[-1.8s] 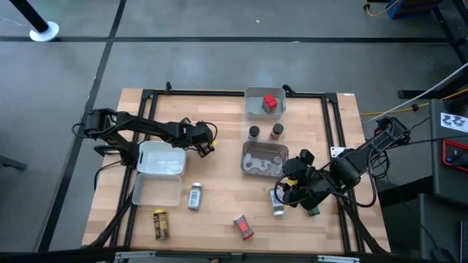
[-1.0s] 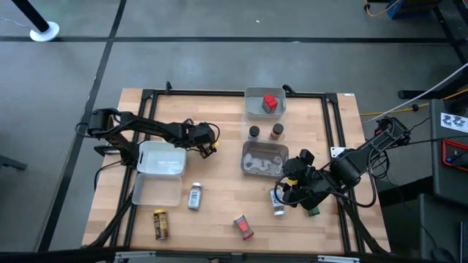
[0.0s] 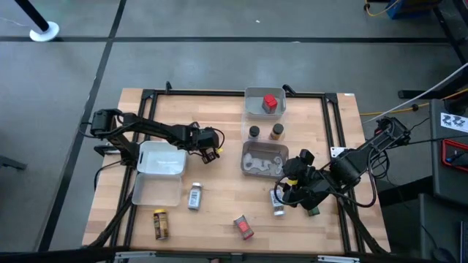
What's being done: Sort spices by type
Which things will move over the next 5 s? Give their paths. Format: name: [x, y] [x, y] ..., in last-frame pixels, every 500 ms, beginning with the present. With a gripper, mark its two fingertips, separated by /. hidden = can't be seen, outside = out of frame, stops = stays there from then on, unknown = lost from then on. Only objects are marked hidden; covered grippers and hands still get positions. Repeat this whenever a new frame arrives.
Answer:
robot's left gripper: [209, 143]/[209, 143] [209, 143]/[209, 143] [209, 143]/[209, 143] [208, 144]/[208, 144] [208, 144]/[208, 144] [208, 142]/[208, 142] [208, 145]/[208, 145] [207, 157]/[207, 157] [213, 159]/[213, 159] [226, 149]/[226, 152] [219, 136]/[217, 145]

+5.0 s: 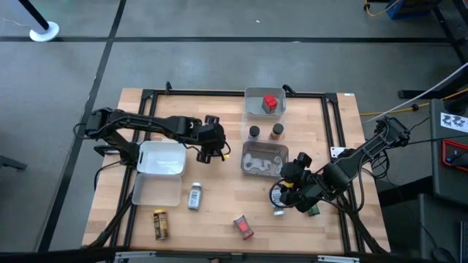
robot's left gripper: [219, 136]/[217, 145] [215, 142]/[211, 149] [215, 140]/[211, 147] [215, 139]/[211, 146] [215, 138]/[212, 145] [215, 139]/[211, 148] [215, 139]/[210, 148] [215, 142]/[210, 150] [217, 146]/[215, 150] [238, 140]/[236, 145] [259, 151]/[258, 156]
robot's right gripper: [276, 184]/[282, 170] [276, 184]/[282, 170] [276, 184]/[282, 170] [276, 184]/[282, 170] [276, 184]/[282, 170] [276, 185]/[283, 171] [276, 185]/[283, 171] [276, 186]/[282, 172] [278, 189]/[283, 175] [290, 191]/[294, 176] [300, 196]/[305, 181]

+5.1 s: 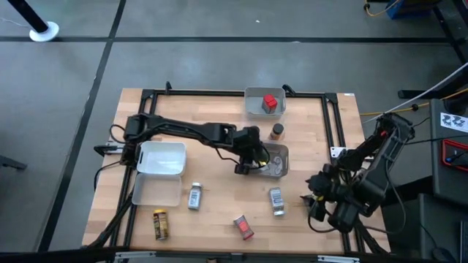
robot's left gripper: [258, 153]/[257, 158] [256, 155]/[254, 160] [256, 155]/[255, 162] [261, 151]/[259, 160] [266, 147]/[264, 157] [262, 152]/[260, 161] stops
robot's right gripper: [301, 196]/[306, 182] [300, 198]/[306, 184] [299, 200]/[304, 187] [301, 204]/[306, 191] [303, 212]/[311, 200] [315, 222]/[324, 213] [310, 219]/[320, 211] [308, 219]/[318, 211] [305, 221]/[315, 212] [303, 216]/[313, 208] [306, 212]/[311, 208]

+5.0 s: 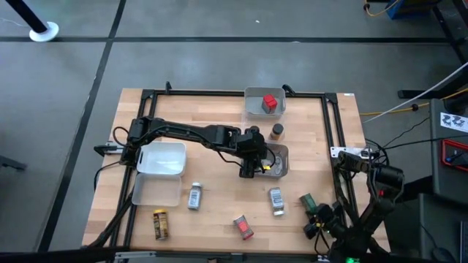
green spice bottle: [310, 206] [310, 201] [292, 185] [284, 182] [284, 182] [284, 183] [284, 183] [283, 182] [283, 183] [281, 180] [276, 167]
robot's left gripper: [262, 152]/[261, 162] [262, 154]/[260, 164] [277, 152]/[276, 163] [276, 159]/[275, 170] [272, 165]/[271, 175] [276, 159]/[276, 169] [275, 164]/[275, 175] [271, 169]/[270, 180] [270, 176]/[269, 186] [269, 178]/[268, 189] [258, 167]/[256, 178]
robot's right gripper: [306, 212]/[311, 208] [309, 210]/[314, 205] [293, 195]/[297, 190] [284, 191]/[288, 185] [284, 190]/[287, 184] [286, 193]/[289, 187] [285, 192]/[288, 186] [282, 190]/[286, 184] [280, 189]/[283, 183] [278, 185]/[281, 179] [279, 167]/[283, 161]

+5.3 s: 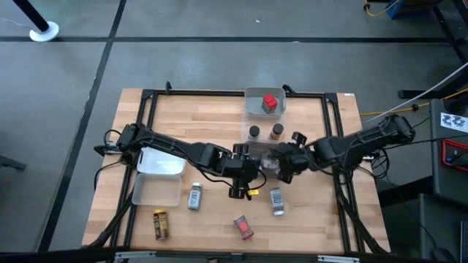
green spice bottle: [270, 159] [260, 160] [259, 160] stops
robot's left gripper: [252, 167]/[251, 177] [246, 172]/[245, 182] [244, 181]/[243, 191] [236, 184]/[236, 194] [215, 179]/[220, 187] [197, 183]/[204, 190] [192, 183]/[198, 190] [195, 183]/[201, 189] [199, 182]/[206, 188] [198, 186]/[202, 194] [199, 185]/[202, 194]

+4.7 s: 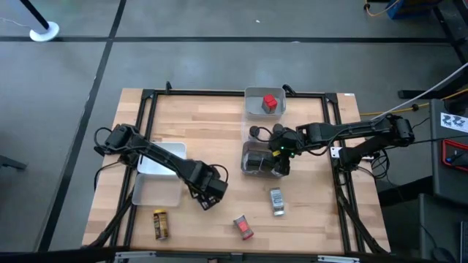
robot's left gripper: [198, 186]/[203, 194] [201, 185]/[200, 195] [200, 185]/[198, 194] [198, 183]/[194, 195] [197, 184]/[191, 193] [201, 186]/[195, 196] [202, 188]/[197, 196] [200, 187]/[196, 195] [197, 181]/[193, 189] [196, 166]/[191, 174] [203, 154]/[198, 163]

